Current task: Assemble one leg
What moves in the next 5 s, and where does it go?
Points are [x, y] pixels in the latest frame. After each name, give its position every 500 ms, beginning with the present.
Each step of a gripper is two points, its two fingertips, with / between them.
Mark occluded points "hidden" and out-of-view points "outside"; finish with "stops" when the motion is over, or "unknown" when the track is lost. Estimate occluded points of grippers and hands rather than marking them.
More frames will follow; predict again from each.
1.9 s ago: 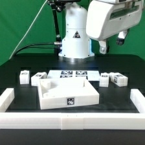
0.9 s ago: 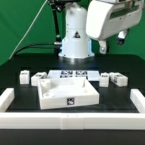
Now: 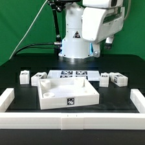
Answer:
white square tabletop: [67, 92] [67, 92] [67, 92] [67, 92] [67, 92] [67, 92] [67, 92] [67, 93] [67, 93] [72, 96] [85, 99]
gripper: [99, 55]/[107, 49] [92, 59]/[100, 53] [84, 68]/[83, 61] [82, 69]/[82, 62] [74, 76]/[69, 69] [67, 81]/[64, 74] [67, 86]/[64, 78] [66, 83]/[65, 81] [66, 82]/[65, 81] [72, 84]/[72, 83] [88, 88]/[88, 87]

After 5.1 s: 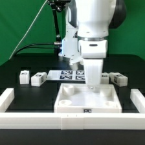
white square tabletop: [88, 100] [97, 102] [106, 104] [108, 104] stops
gripper: [92, 89]/[92, 88] [105, 92]/[105, 91] [107, 92]/[107, 91] [108, 95]/[105, 88] [108, 96]/[105, 88] [114, 83]/[113, 76] [114, 82]/[114, 75] [111, 81]/[123, 76] [115, 79]/[131, 76] [113, 79]/[130, 75] [115, 78]/[131, 74]

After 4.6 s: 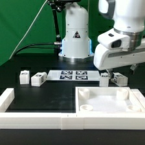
white table leg: [119, 79] [119, 79] [119, 79] [119, 79] [121, 78] [122, 74] [124, 66] [124, 66] [123, 63] [121, 63] [124, 65]
gripper: [113, 78]/[129, 74] [114, 77]/[130, 73] [113, 81]/[128, 77] [114, 81]/[126, 77] [117, 80]/[123, 78] [118, 72]/[124, 71] [119, 66]/[126, 65] [119, 67]/[126, 66] [119, 64]/[126, 63] [116, 64]/[123, 62] [118, 67]/[127, 65]

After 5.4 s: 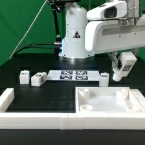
white table leg: [125, 66] [128, 65] [132, 68] [131, 71] [132, 75] [133, 77] [135, 85] [140, 89] [140, 89] [137, 92] [136, 95]
gripper: [119, 67]/[128, 66] [122, 66]/[132, 65] [126, 69]/[137, 67] [125, 72]/[136, 70] [126, 75]/[137, 74] [126, 78]/[137, 76] [128, 85]/[140, 83] [134, 90]/outside [133, 90]/[144, 89] [130, 92]/[141, 91] [130, 95]/[141, 93]

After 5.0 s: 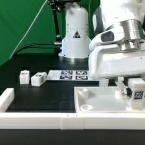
gripper: [130, 95]/[141, 93] [123, 96]/outside [123, 96]/outside [124, 94]/outside [123, 90]/outside [123, 87]/outside [129, 85]/[141, 83] [130, 83]/[143, 82] [131, 82]/[143, 84] [128, 81]/outside [125, 83]/outside

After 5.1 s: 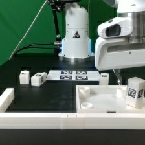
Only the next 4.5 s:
gripper: [125, 84]/outside [127, 88]/outside [131, 86]/[140, 83] [129, 85]/[140, 84] [127, 85]/[140, 86] [128, 85]/[140, 87] [125, 85]/outside [124, 91]/outside [126, 92]/[142, 87] [129, 90]/[139, 88]

